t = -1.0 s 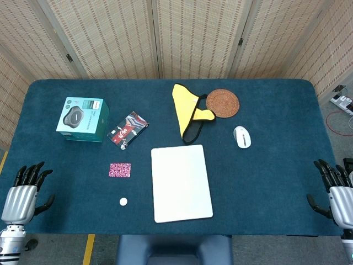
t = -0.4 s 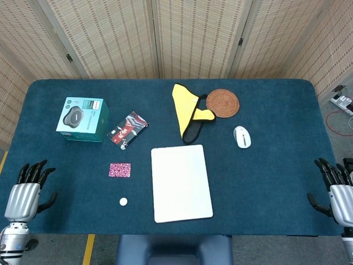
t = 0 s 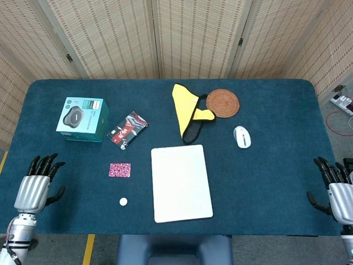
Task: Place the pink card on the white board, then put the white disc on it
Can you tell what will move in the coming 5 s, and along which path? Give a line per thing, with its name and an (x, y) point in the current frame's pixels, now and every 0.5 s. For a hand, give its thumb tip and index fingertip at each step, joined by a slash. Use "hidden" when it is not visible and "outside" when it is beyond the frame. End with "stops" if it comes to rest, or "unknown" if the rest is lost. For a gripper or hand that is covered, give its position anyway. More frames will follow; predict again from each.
pink patterned card: (120, 170) (120, 170) (120, 170) (120, 170) (120, 170) (120, 170) (123, 170) (137, 170) (158, 173) (164, 174) (164, 174)
left robot hand: (64, 187)/(65, 163) (92, 179)/(98, 158) (112, 177)/(119, 158) (119, 177)/(125, 160) (119, 178)/(123, 162) (119, 177)/(123, 162) (122, 176)/(126, 162) (134, 174)/(140, 161) (155, 177)/(162, 162) (161, 182)/(172, 162) (149, 183)/(158, 166)
right robot hand: (308, 192)/(314, 160) (310, 192)/(316, 160) (311, 193)/(317, 160) (313, 193)/(319, 160) (312, 193)/(319, 160) (313, 193)/(319, 161) (313, 194)/(320, 161) (314, 194)/(321, 161) (317, 194)/(324, 162) (318, 195)/(326, 162) (314, 193)/(322, 160)

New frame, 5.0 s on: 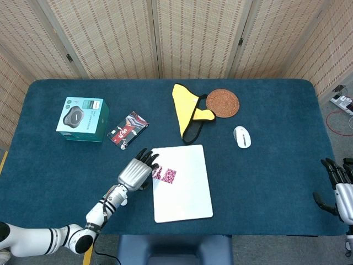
small white disc: (124, 202) (124, 202) (124, 202) (124, 202) (124, 202) (124, 203) (133, 194) (154, 183) (168, 177) stops
left robot hand: (149, 183)/(158, 166) (131, 195)/(140, 178) (122, 205)/(131, 193) (122, 206)/(130, 195) (122, 206)/(129, 195) (122, 206)/(129, 195) (132, 198)/(138, 187) (152, 187)/(158, 176) (167, 181)/(173, 170) (164, 178)/(170, 168) (159, 174)/(169, 151)

